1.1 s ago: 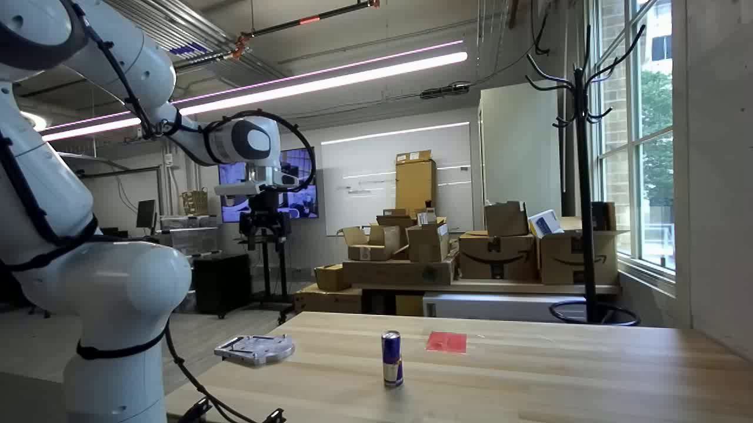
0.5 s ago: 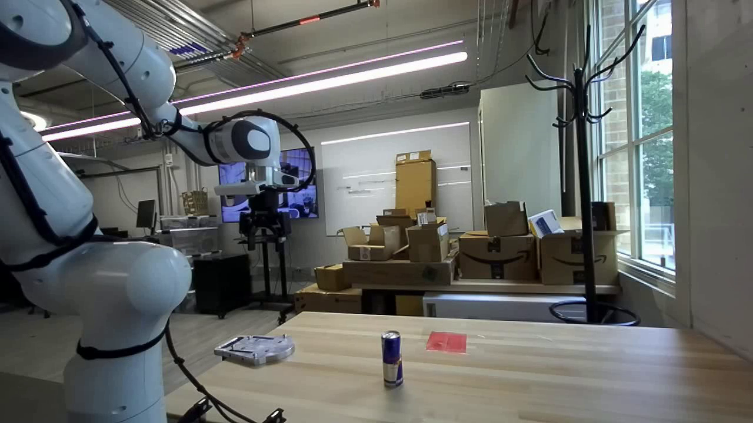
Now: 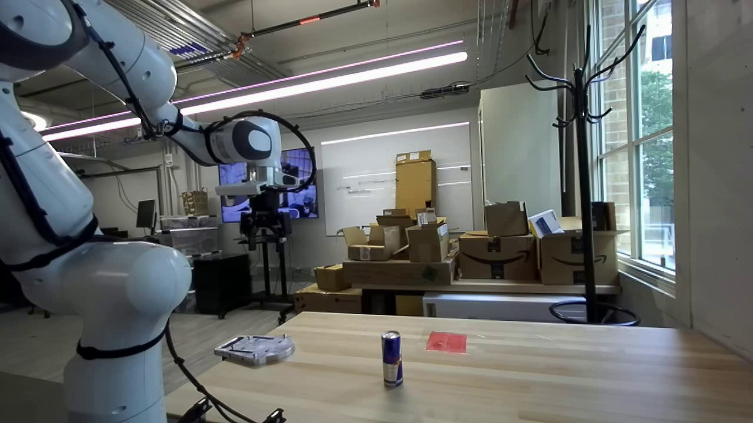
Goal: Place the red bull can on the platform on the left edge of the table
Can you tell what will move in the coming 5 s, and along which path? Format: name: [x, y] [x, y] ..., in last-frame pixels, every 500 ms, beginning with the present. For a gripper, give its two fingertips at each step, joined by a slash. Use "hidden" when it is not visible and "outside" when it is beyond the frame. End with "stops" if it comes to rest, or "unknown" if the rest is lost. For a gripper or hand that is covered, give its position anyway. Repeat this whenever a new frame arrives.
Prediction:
gripper: [280, 252]/[254, 251] [307, 256]/[283, 252] [361, 265]/[341, 260] [388, 292]/[368, 285] [407, 318]/[389, 308] [413, 330]/[395, 321] [413, 341]/[395, 332] [406, 339]/[388, 329] [385, 342]/[367, 332] [382, 352]/[363, 342] [386, 353]/[367, 343]

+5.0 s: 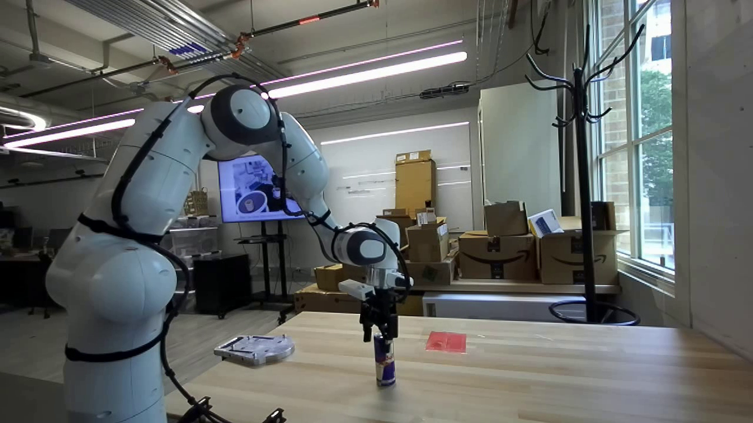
Red Bull can: [385, 358] [384, 358] [381, 347] [350, 329] [301, 310] [267, 305] [258, 313] [260, 320] stops
gripper: [386, 353]/[367, 343] [388, 356]/[372, 348] [387, 352]/[376, 346] [361, 315]/[348, 312] [306, 301]/[292, 299] [273, 299]/[257, 300] [264, 306]/[248, 308] [267, 314]/[252, 315] [268, 318]/[253, 319] [272, 314]/[248, 315] [273, 279]/[249, 281]

